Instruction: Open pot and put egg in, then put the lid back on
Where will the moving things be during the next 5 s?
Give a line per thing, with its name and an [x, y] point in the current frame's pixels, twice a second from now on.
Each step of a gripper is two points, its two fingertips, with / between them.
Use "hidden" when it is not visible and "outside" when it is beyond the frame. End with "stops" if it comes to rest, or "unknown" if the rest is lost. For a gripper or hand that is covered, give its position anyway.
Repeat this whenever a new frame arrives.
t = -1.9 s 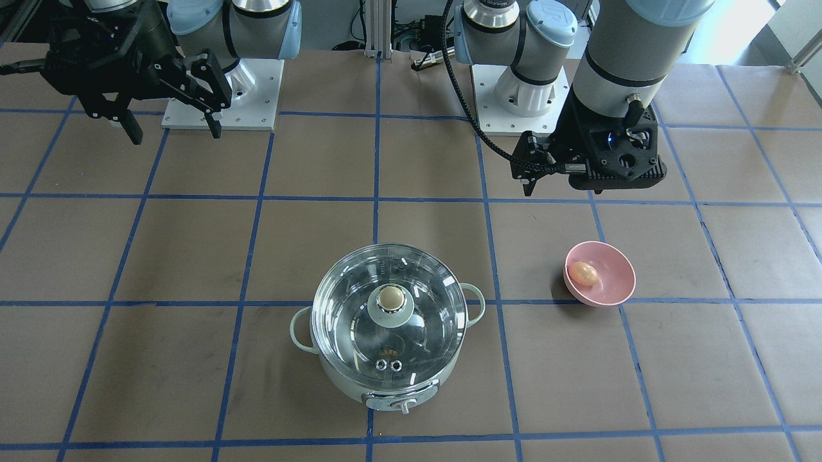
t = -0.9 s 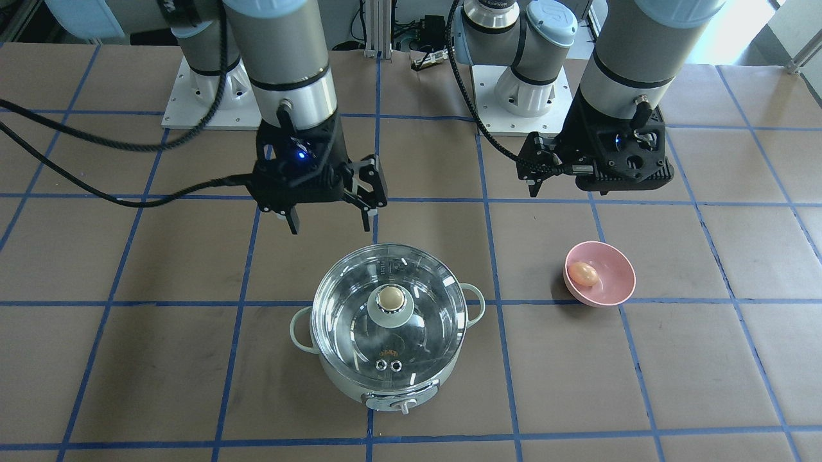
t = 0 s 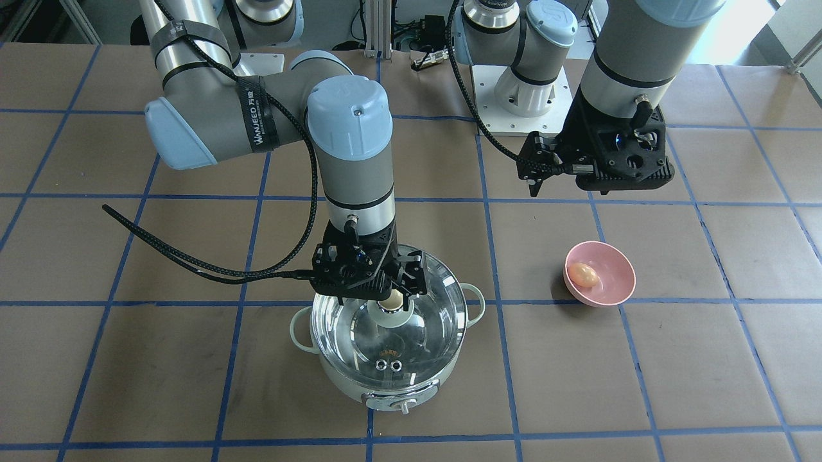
glass pot lid with knob: [389, 316] [389, 316] [389, 316] [392, 314] [395, 313] [342, 304] [214, 279] [144, 240] [96, 198] [61, 167] [63, 167]
robot's left gripper: [598, 189]/[535, 192] [598, 190]/[535, 192] [598, 190]/[535, 192] [598, 190]/[535, 192] [598, 190]/[534, 191] [596, 193]/[532, 194] [562, 228]/[497, 223] [522, 253]/[457, 243] [594, 246]/[539, 243] [619, 252]/[571, 251] [623, 267]/[579, 265]
robot's right gripper: [398, 315]/[340, 307] [401, 318]/[345, 308] [408, 315]/[356, 307] [403, 315]/[371, 311] [409, 307]/[378, 304] [361, 299]/[328, 297] [230, 272]/[193, 271] [129, 244]/[89, 242] [62, 182]/[18, 180] [51, 144]/[7, 142] [55, 147]/[12, 145]

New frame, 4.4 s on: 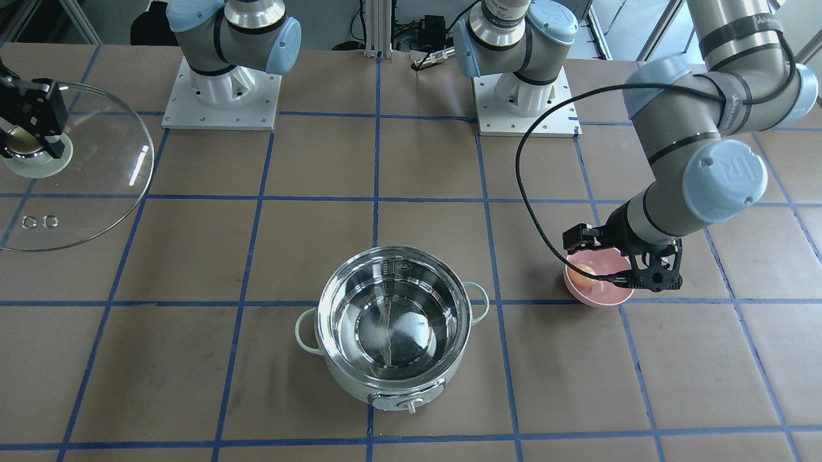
brown egg: [583, 275] [583, 275] [583, 275] hidden hidden hidden hidden hidden hidden [397, 309] [386, 330]
robot's left gripper: [619, 247]/[569, 246] [624, 264]/[580, 262] [614, 271]/[573, 270] [607, 275]/[569, 273] [596, 275]/[574, 274] [596, 276]/[574, 274] [602, 269]/[581, 267] [589, 260]/[563, 256] [478, 280]/[450, 272] [401, 322]/[374, 312] [396, 335]/[371, 324]

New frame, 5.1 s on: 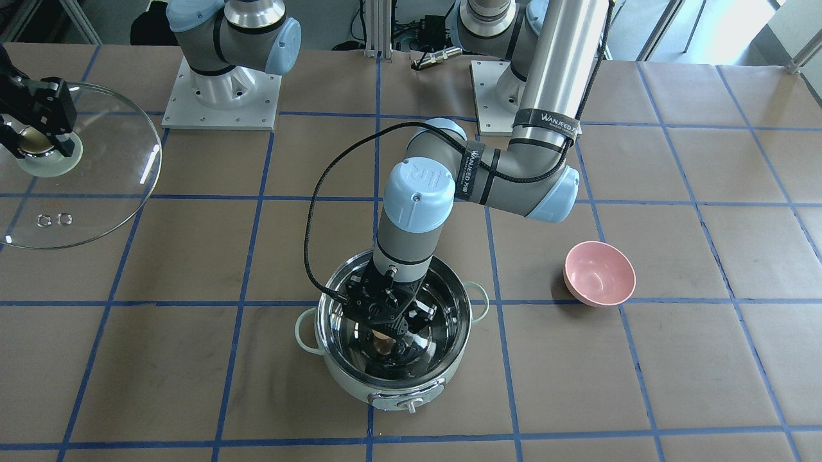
glass pot lid with knob: [69, 166] [69, 165] [94, 175] [195, 218] [297, 261] [364, 291] [391, 305] [399, 313] stops
brown egg: [383, 335] [371, 336] [361, 338] [358, 338] stops
robot's left gripper: [395, 335]/[370, 325] [399, 319]/[362, 302] [466, 202]/[410, 183] [521, 148]/[463, 136] [582, 161]/[523, 158] stops
robot's right gripper: [59, 145]/[16, 145] [59, 145]/[16, 144] [64, 150]/[21, 149] [180, 194]/[139, 192] [329, 260]/[294, 257] [387, 287]/[355, 285] [404, 296]/[372, 296] [412, 307]/[380, 308] stops

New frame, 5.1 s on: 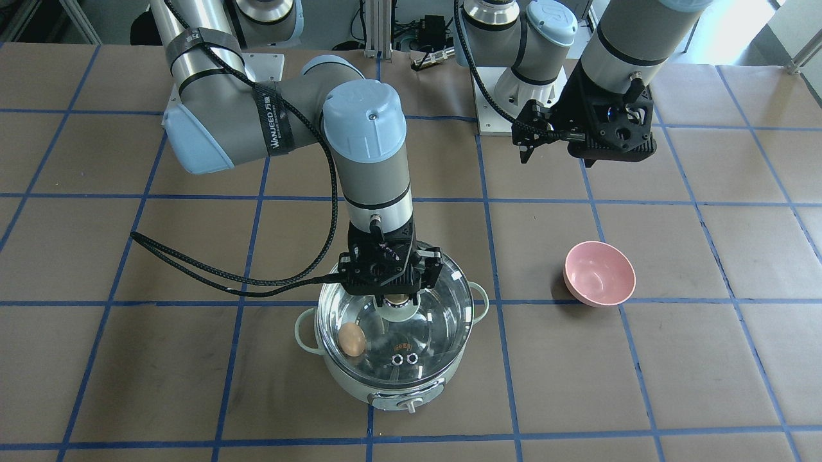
robot's right gripper: [408, 308]/[377, 308] [409, 308]/[378, 308] [408, 309]/[377, 309] [407, 310]/[376, 310] [409, 308]/[377, 309] [411, 308]/[363, 310] [328, 278]/[260, 285] [209, 153]/[131, 162] [200, 111]/[122, 118] [207, 128]/[130, 134] [211, 131]/[135, 137]

